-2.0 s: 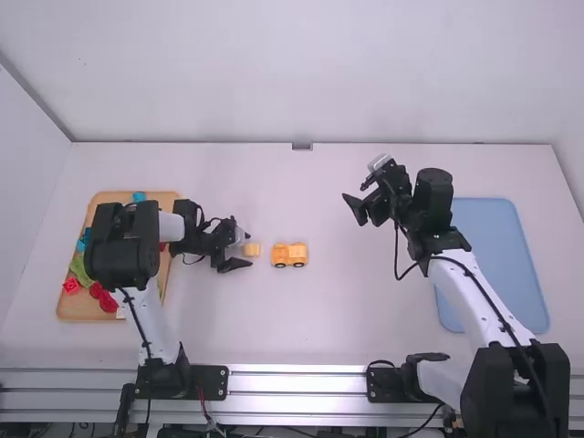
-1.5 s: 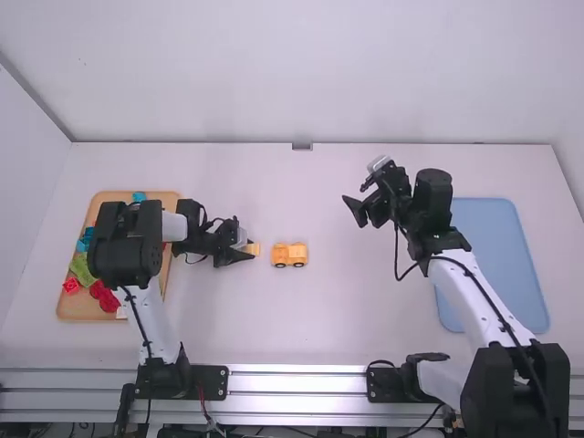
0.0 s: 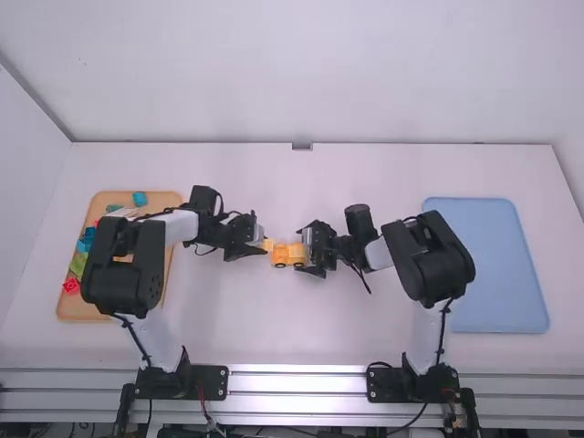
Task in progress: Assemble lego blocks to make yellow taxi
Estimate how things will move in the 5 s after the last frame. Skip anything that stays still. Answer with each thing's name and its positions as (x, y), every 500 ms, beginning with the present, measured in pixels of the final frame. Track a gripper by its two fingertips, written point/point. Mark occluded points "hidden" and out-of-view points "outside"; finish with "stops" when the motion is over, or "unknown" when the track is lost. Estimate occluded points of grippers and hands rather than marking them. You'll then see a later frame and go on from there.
small yellow lego brick: (266, 245) (271, 246) (276, 248) (278, 250) stops
robot's left gripper: (268, 241)/(267, 251) (268, 236)/(268, 246) (276, 244)/(277, 254) (281, 248)/(281, 258) (281, 249)/(282, 258) (284, 250)/(284, 260) (283, 247)/(284, 257) (285, 243)/(286, 265) (284, 243)/(284, 257) (284, 237)/(285, 258) (283, 246)/(284, 262)
robot's right gripper: (295, 266)/(297, 232) (288, 270)/(288, 237) (286, 267)/(285, 247) stops

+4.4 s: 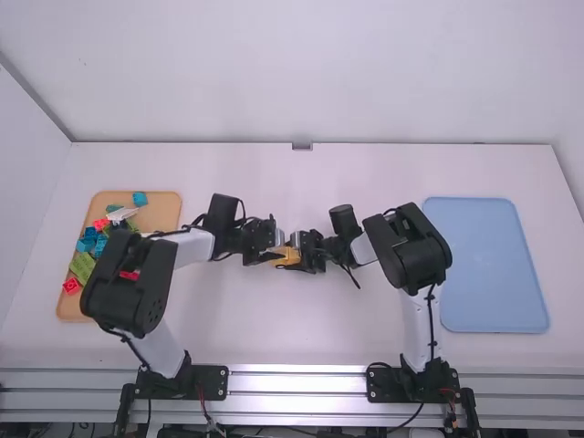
robot's left gripper: (284, 239)/(284, 256) (283, 245)/(284, 264) (284, 245)/(284, 261) (285, 248)/(285, 258) (285, 247)/(286, 258) (285, 248)/(286, 259) (286, 247)/(286, 256) (286, 237)/(287, 261) (283, 245)/(283, 247) (284, 249)/(284, 249) (286, 252)/(286, 252)

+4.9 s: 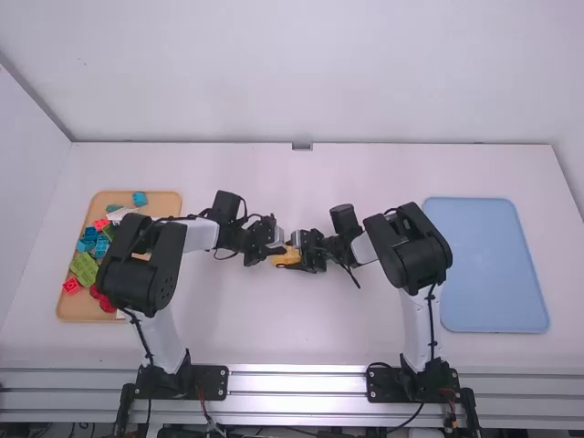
robot's left gripper: (286, 252)/(286, 252) (274, 233)/(274, 238) (218, 179)/(237, 206) (154, 207)/(185, 203) (86, 247)/(121, 237) (91, 257)/(116, 256) (101, 259)/(116, 259) (107, 259)/(121, 259) (113, 261)/(120, 261) (113, 231)/(122, 230) (179, 180)/(186, 185)
robot's right gripper: (286, 265)/(286, 246) (287, 264)/(286, 245) (289, 269)/(290, 237) (312, 252)/(321, 219) (326, 239)/(336, 204) (329, 237)/(339, 203) (328, 237)/(339, 203) (328, 238)/(338, 203) (327, 238)/(336, 203) (317, 213)/(334, 180) (317, 192)/(336, 161)

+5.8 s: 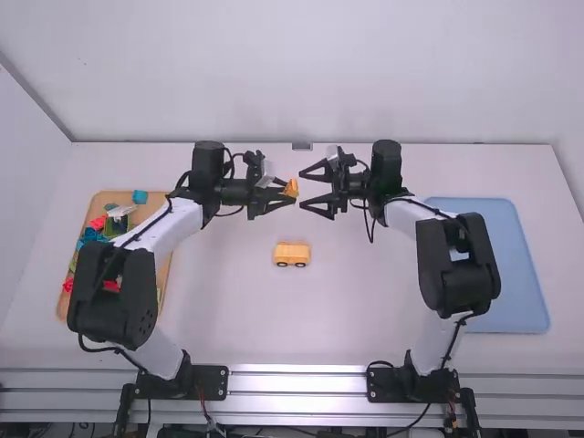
long orange-yellow lego brick: (290, 189) (291, 190) (292, 191) (292, 192) (291, 194) (304, 194) (287, 206) (264, 231) hidden hidden hidden
robot's left gripper: (293, 189)/(294, 198) (295, 193)/(296, 202) (296, 195)/(297, 203) (296, 196)/(297, 204) (295, 187)/(297, 214) (270, 184)/(283, 210) (196, 162)/(220, 182) (146, 173)/(183, 186) (127, 188)/(169, 195) stops
robot's right gripper: (301, 204)/(300, 175) (298, 203)/(296, 177) (294, 202)/(292, 184) (292, 199)/(291, 187) (292, 196)/(291, 189) (309, 184)/(311, 179) (277, 205)/(281, 198) (261, 234)/(263, 226) (247, 254)/(247, 246) stops

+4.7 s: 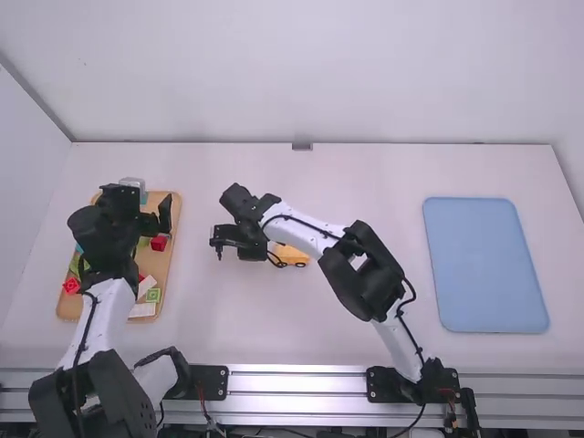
robot's left gripper: (128, 190)/(169, 196) (129, 191)/(170, 196) (130, 191)/(170, 196) (130, 191)/(170, 196) (130, 191)/(170, 196) (126, 189)/(168, 194) (146, 187)/(184, 201) (198, 195)/(216, 222) (252, 225)/(252, 260) (251, 233)/(251, 266) (253, 241)/(254, 261)
robot's right gripper: (247, 254)/(247, 246) (248, 256)/(248, 248) (247, 255)/(247, 246) (247, 256)/(247, 246) (246, 267)/(246, 234) (257, 237)/(264, 204) (302, 207)/(323, 177) (324, 228)/(341, 199) (326, 227)/(342, 198) (326, 221)/(342, 190) (326, 221)/(342, 190)

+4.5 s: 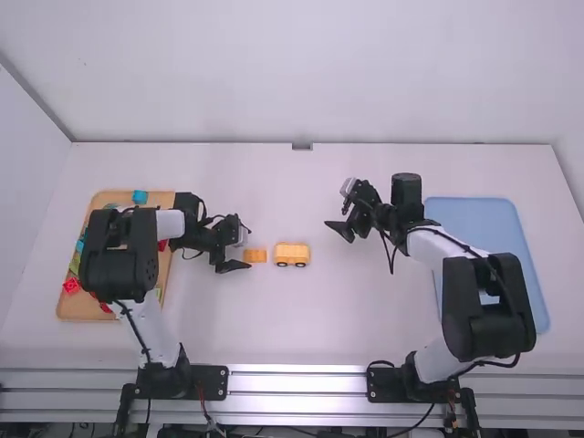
long orange-yellow lego brick: (255, 255) (255, 255) (256, 255) (258, 252) (257, 243) (260, 240) (264, 238) (271, 239) (279, 239) (283, 241) (286, 243)
robot's left gripper: (251, 233)/(251, 266) (253, 241)/(254, 261) (254, 247)/(255, 262) (256, 249)/(257, 258) (255, 239)/(256, 248) (255, 230)/(255, 239) (260, 233)/(259, 242) (271, 240)/(270, 250) (278, 240)/(277, 249) (282, 233)/(282, 243) (291, 241)/(291, 250)
robot's right gripper: (326, 221)/(342, 190) (326, 221)/(342, 190) (326, 221)/(342, 191) (326, 222)/(342, 192) (313, 240)/(323, 208) (293, 264)/(296, 230) (289, 271)/(296, 238) (292, 264)/(296, 240) stops

